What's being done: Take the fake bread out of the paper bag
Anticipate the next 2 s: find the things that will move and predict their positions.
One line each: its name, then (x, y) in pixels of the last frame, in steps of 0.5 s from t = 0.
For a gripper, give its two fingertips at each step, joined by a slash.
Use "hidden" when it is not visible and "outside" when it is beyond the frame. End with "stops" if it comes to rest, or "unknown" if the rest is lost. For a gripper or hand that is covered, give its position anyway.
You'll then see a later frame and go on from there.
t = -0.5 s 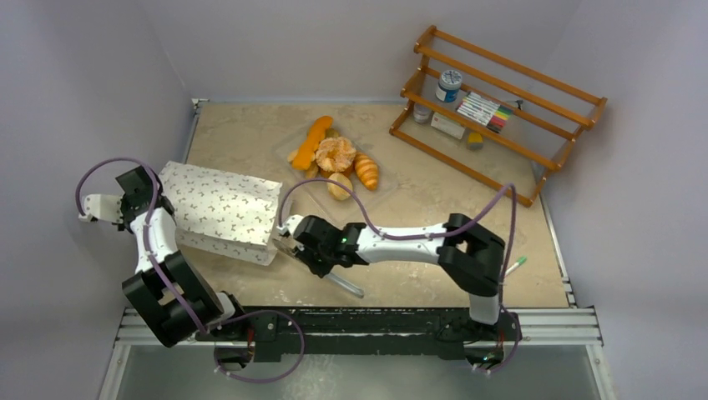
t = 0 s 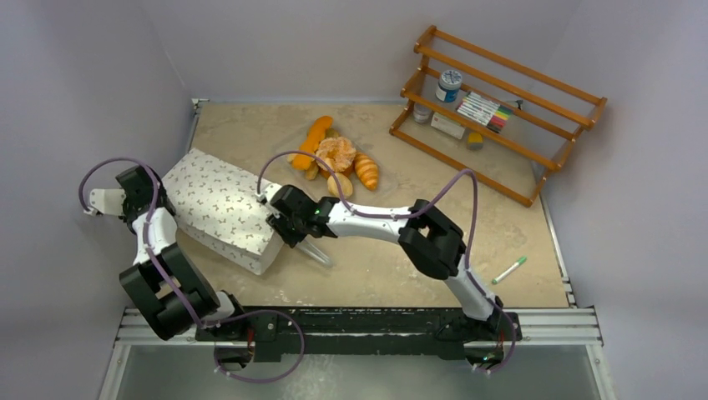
robot's left gripper: (154, 205)/(154, 199) (159, 202)/(160, 180) (143, 203)/(142, 177) (156, 179)/(164, 155) (203, 180)/(225, 165)
robot's right gripper: (285, 238)/(292, 230) (282, 236)/(300, 218) (289, 224)/(313, 203) (387, 152)/(422, 154) (441, 166)/(473, 178)

